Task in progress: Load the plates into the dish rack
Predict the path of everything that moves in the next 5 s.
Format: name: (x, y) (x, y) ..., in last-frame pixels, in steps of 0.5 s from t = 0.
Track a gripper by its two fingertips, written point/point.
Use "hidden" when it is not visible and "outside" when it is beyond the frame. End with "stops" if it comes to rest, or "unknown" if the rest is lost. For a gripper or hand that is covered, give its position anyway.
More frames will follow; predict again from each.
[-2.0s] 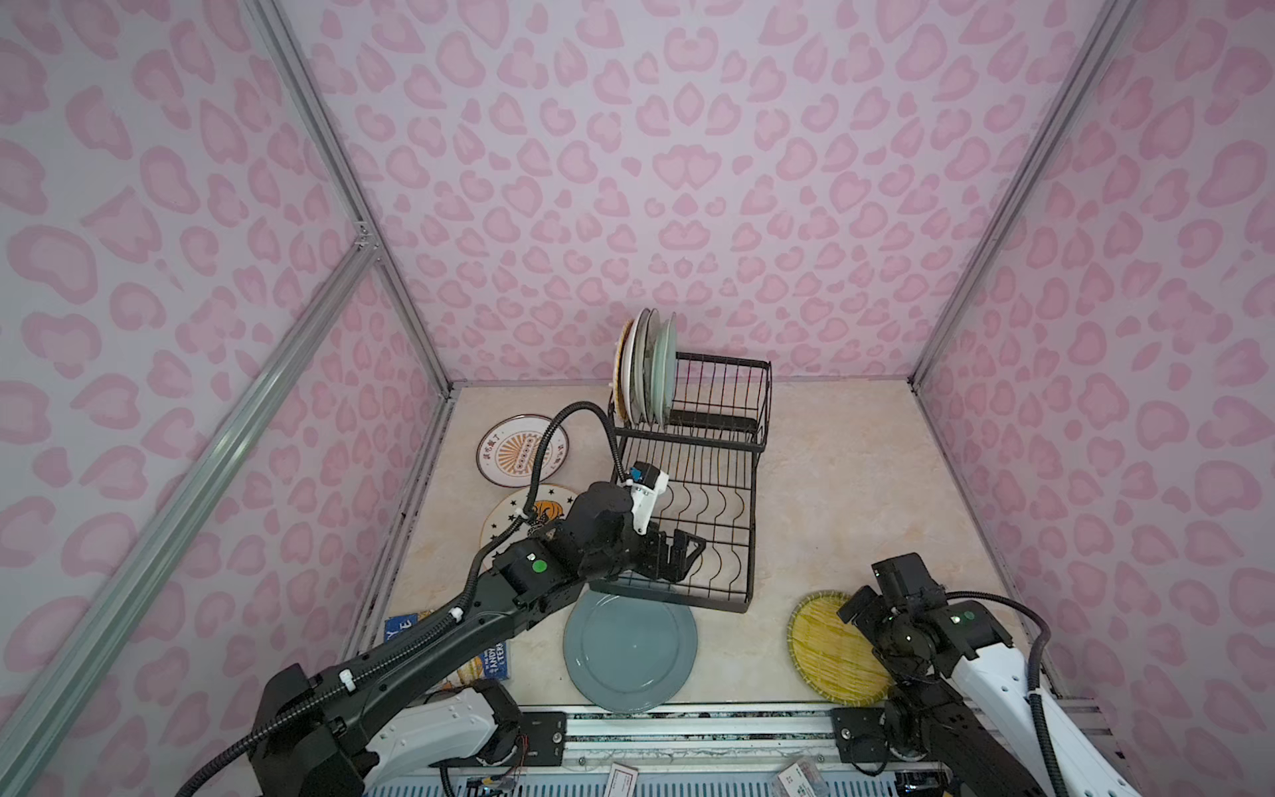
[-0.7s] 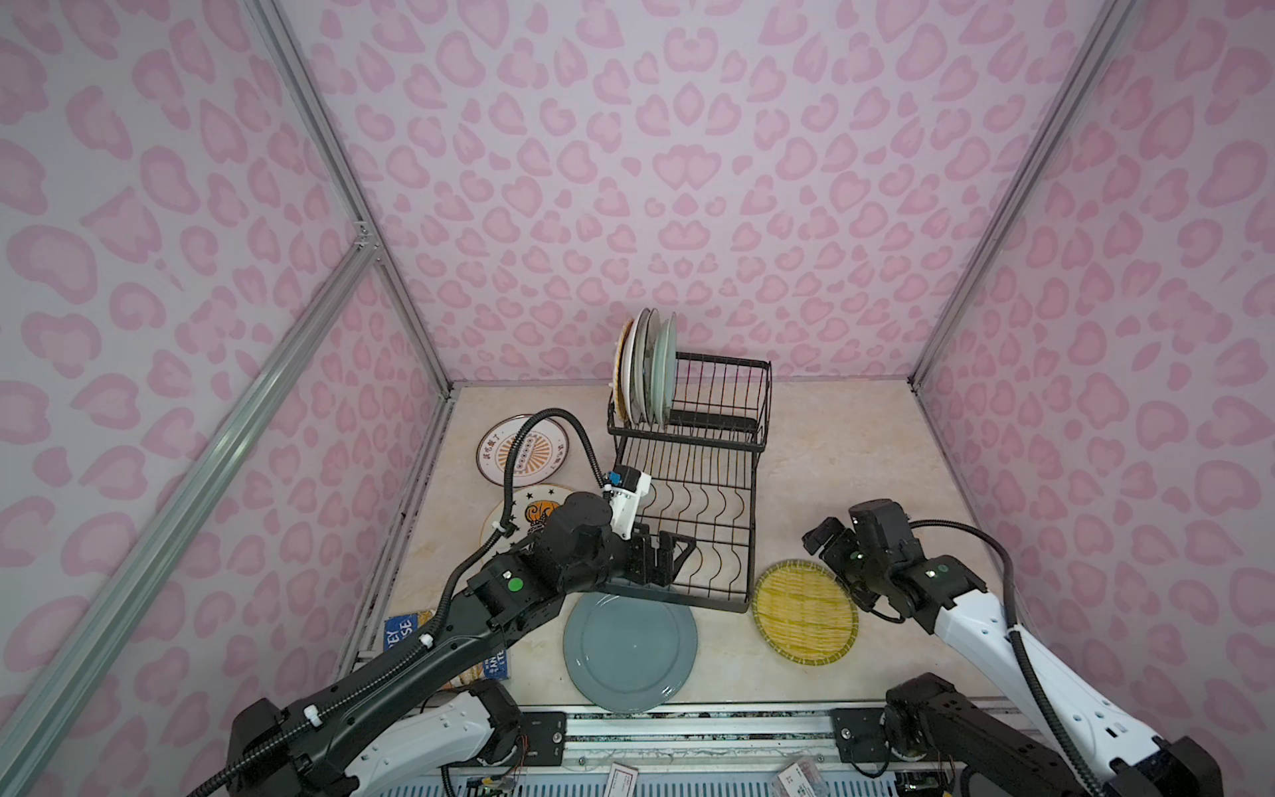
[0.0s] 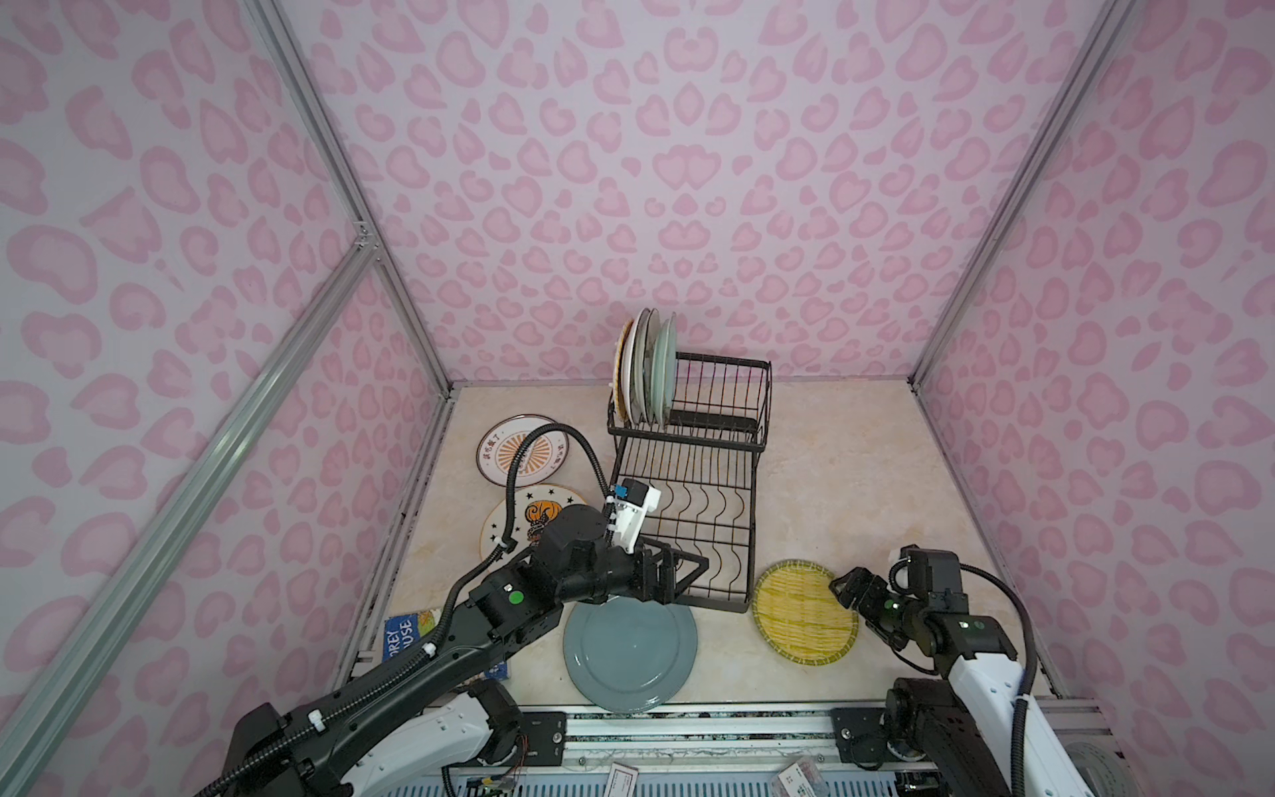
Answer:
yellow woven plate: (805, 612) (803, 612) (795, 604) (793, 594) (800, 563) (809, 527) (809, 518) (807, 515) (766, 523) (683, 516) (600, 428)
robot's left gripper: (671, 549)/(707, 564) (677, 550)/(713, 560) (693, 560)/(729, 566) (704, 560)/(740, 566) (711, 554)/(746, 559) (733, 544)/(764, 543) (758, 540)/(780, 532) (775, 531)/(777, 529) (746, 547)/(748, 545) (653, 546)/(655, 545) (573, 468)/(578, 467)
robot's right gripper: (831, 586)/(864, 615) (826, 596)/(852, 622) (818, 599)/(835, 616) (824, 596)/(827, 600) (844, 573)/(845, 575) (850, 527)/(852, 529) (850, 521)/(851, 523) (850, 522)/(851, 524) (841, 508)/(846, 521) (811, 488)/(825, 508) (781, 505)/(797, 519)

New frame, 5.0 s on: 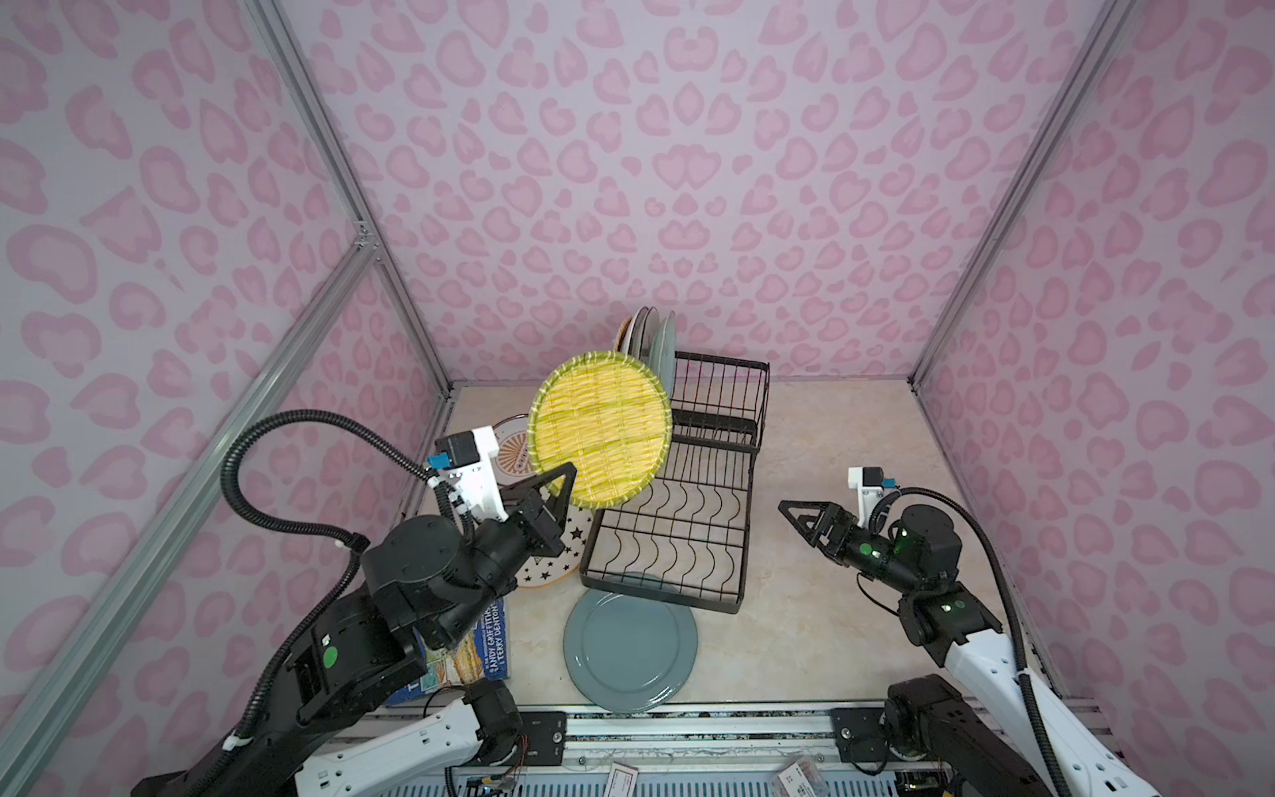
yellow woven plate: (600, 428) (666, 356) (722, 340) (717, 359) (708, 367) (703, 369) hidden hidden hidden hidden hidden
robot's left gripper: (573, 468)/(578, 467) (636, 380)/(643, 381) (693, 354)/(699, 355) (682, 364)/(687, 365) (668, 367)/(673, 368) (670, 374)/(675, 375) (670, 382)/(675, 383) (676, 386)/(681, 387) (673, 390)/(678, 391) (664, 377)/(669, 378) (666, 382)/(671, 383)
robot's right gripper: (781, 505)/(797, 519) (787, 529)/(804, 536) (797, 546)/(816, 556) stops

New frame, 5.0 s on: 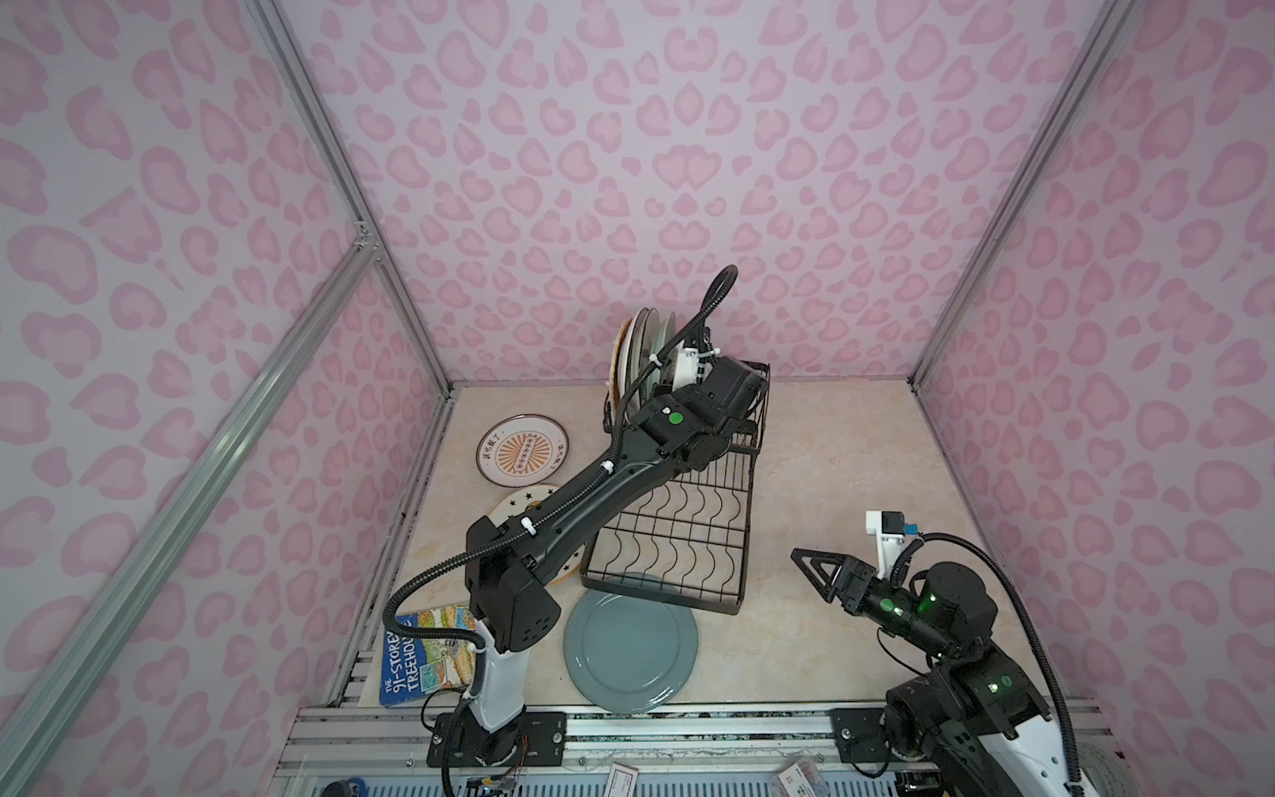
yellow woven plate: hidden hidden hidden hidden (681, 375) (680, 376) (679, 377) (679, 377) (686, 372) (704, 367) (743, 360)
black wire dish rack: (679, 480) (679, 480) (677, 482) (675, 482) (675, 482) (675, 482) (675, 482) (675, 482) (685, 476) (705, 466) (740, 459)
robot's left gripper: (666, 382)/(671, 383) (665, 393)/(679, 395) (656, 383)/(675, 384) (655, 378)/(673, 380) (643, 382)/(666, 385) (553, 493)/(613, 495) (563, 547)/(613, 533) (574, 550)/(618, 537) (595, 530)/(631, 521) (622, 505)/(656, 497) (651, 483)/(685, 477)
robot's right gripper: (793, 553)/(810, 560) (788, 552)/(806, 560) (789, 546)/(808, 555) (785, 546)/(806, 557) (772, 547)/(801, 559) (746, 538)/(783, 547) (726, 527)/(759, 533) (735, 523)/(753, 526) (751, 511)/(753, 512) (766, 498)/(770, 499) (797, 489)/(802, 491)

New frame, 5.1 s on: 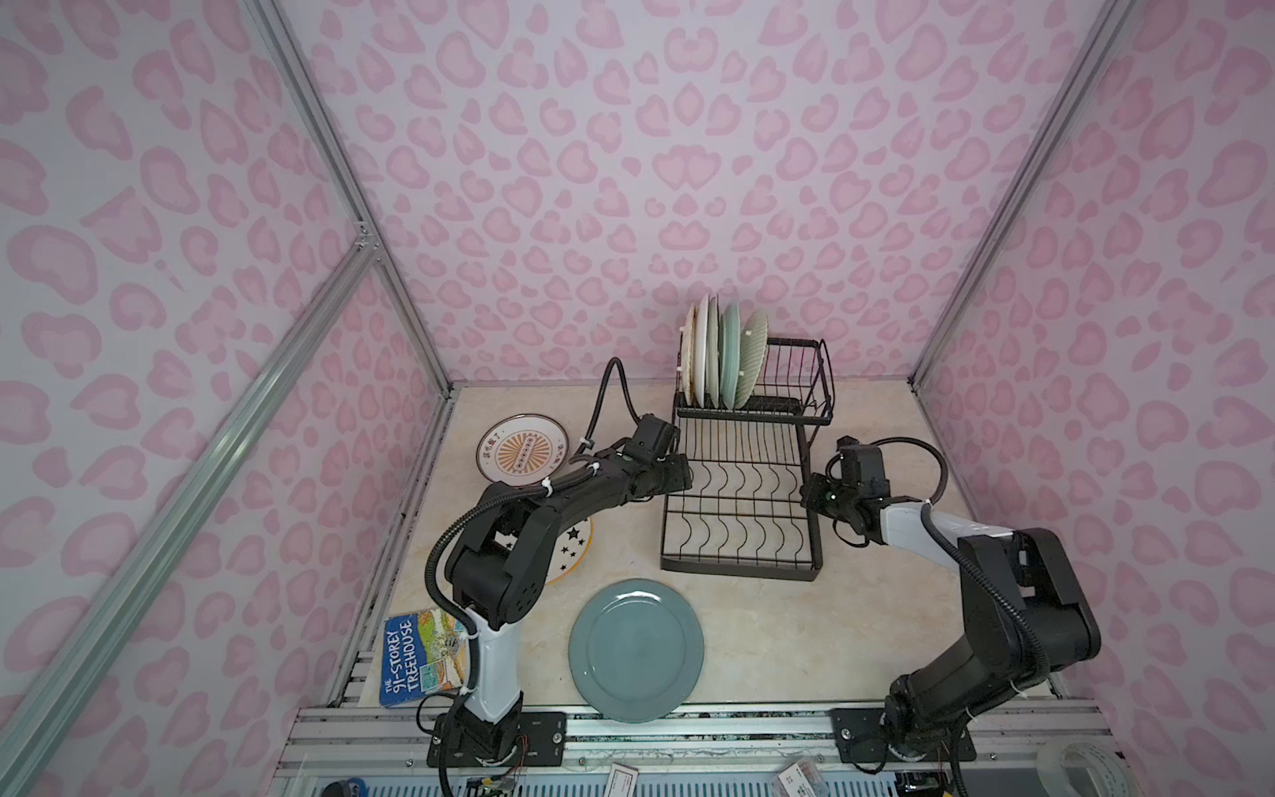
grey-blue plate: (635, 650) (635, 650) (635, 650) (635, 650) (638, 649) (653, 644) (680, 634) (691, 632) (701, 632) (697, 627) (676, 601)
robot's left gripper: (657, 481)/(690, 474) (658, 460)/(695, 454) (594, 501)/(637, 492) (554, 609)/(598, 586) (559, 662)/(602, 631) (595, 658)/(632, 627) (630, 640)/(662, 616) (635, 646)/(656, 635) (652, 650)/(662, 643) (656, 637)/(657, 635) (629, 630)/(632, 629)
robot's right gripper: (804, 490)/(809, 491) (814, 490)/(822, 495) (809, 477)/(833, 492) (799, 500)/(834, 515) (780, 516)/(819, 526) (772, 515)/(811, 524) (763, 534)/(800, 540) (739, 603)/(776, 601) (720, 603)/(755, 601) (715, 601)/(750, 599) (710, 581)/(745, 577)

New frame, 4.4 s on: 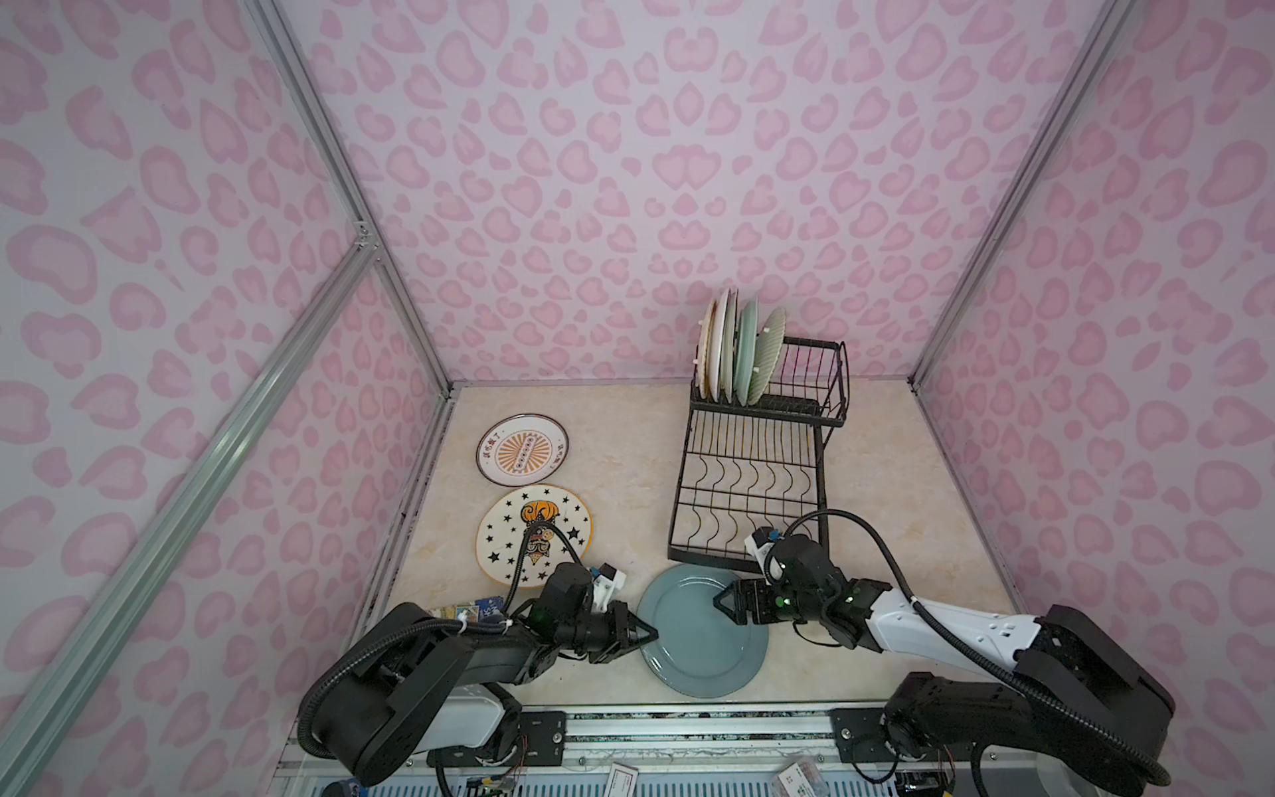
grey-blue plate: (701, 632) (681, 606) (660, 581) (646, 538) (642, 483) (643, 468) (643, 474) (636, 478) (660, 454) (727, 408) (811, 362)
robot's left gripper: (654, 639)/(657, 637) (637, 631)/(640, 629) (610, 603)/(612, 601) (596, 551)/(599, 548) (598, 500)/(601, 497) (606, 490)/(609, 486) (609, 496)/(612, 492) (598, 493)/(601, 489) (582, 475)/(610, 454) (610, 498)/(637, 541) (629, 520)/(654, 574)
robot's right gripper: (714, 602)/(748, 600) (709, 585)/(744, 581) (718, 550)/(756, 540) (741, 505)/(786, 494) (735, 497)/(781, 467) (679, 552)/(704, 498) (652, 532)/(661, 503) (646, 513)/(648, 509) (669, 498)/(672, 494) (760, 404)/(765, 401) (862, 336)/(867, 337)

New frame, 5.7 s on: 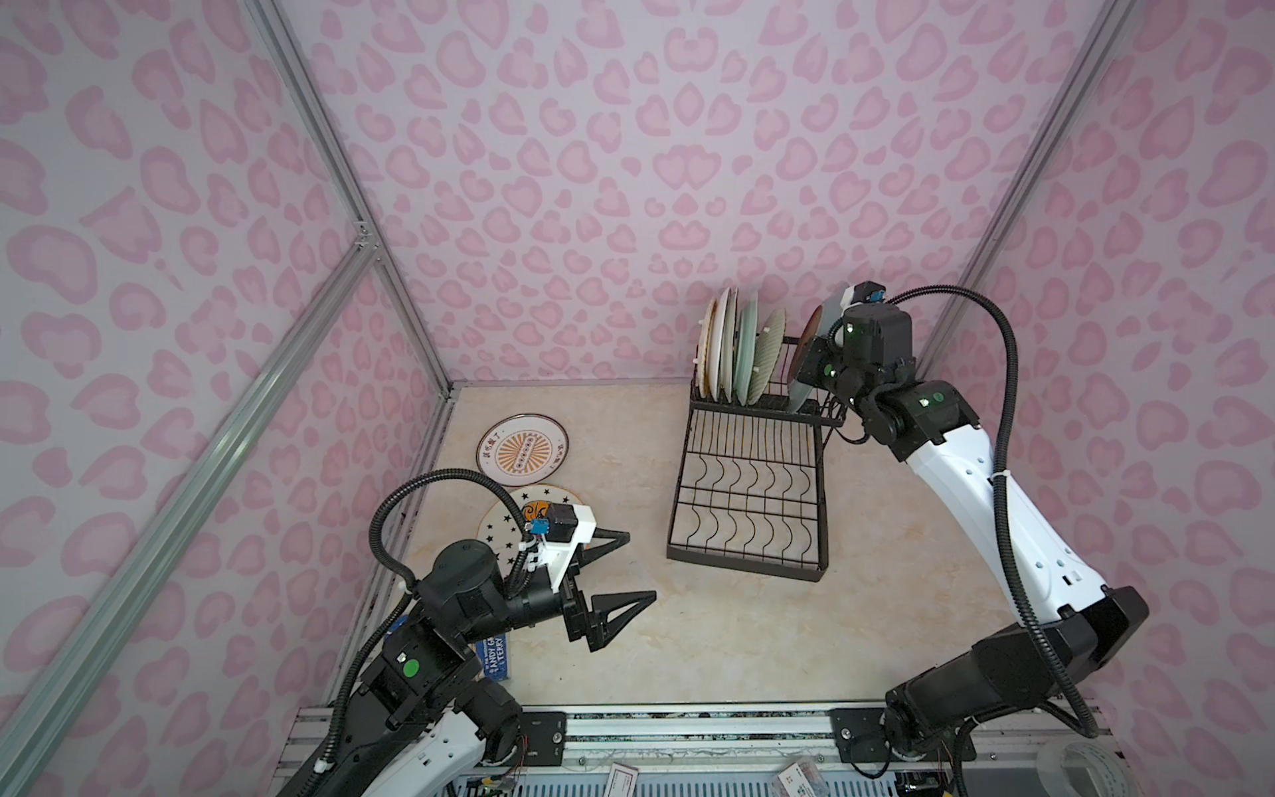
grey-blue plate: (815, 353) (805, 337) (791, 328) (782, 340) (779, 345) (779, 345) (779, 345) (774, 345) stops
robot's left gripper: (630, 538)/(655, 594) (629, 537)/(654, 594) (629, 536)/(655, 591) (629, 536)/(655, 591) (628, 535)/(655, 590) (629, 535)/(655, 590) (628, 534)/(655, 588) (627, 533)/(655, 587) (625, 532)/(654, 584) (622, 531)/(653, 581) (586, 527)/(628, 545)
robot's right gripper: (807, 346)/(811, 347) (793, 338)/(797, 339) (777, 321)/(781, 322) (771, 328)/(775, 329) (774, 335)/(778, 336) (775, 337)/(778, 338) (771, 335)/(781, 338) (766, 329)/(786, 333) (771, 321)/(793, 325) (786, 321)/(813, 326) (791, 388)/(825, 393)

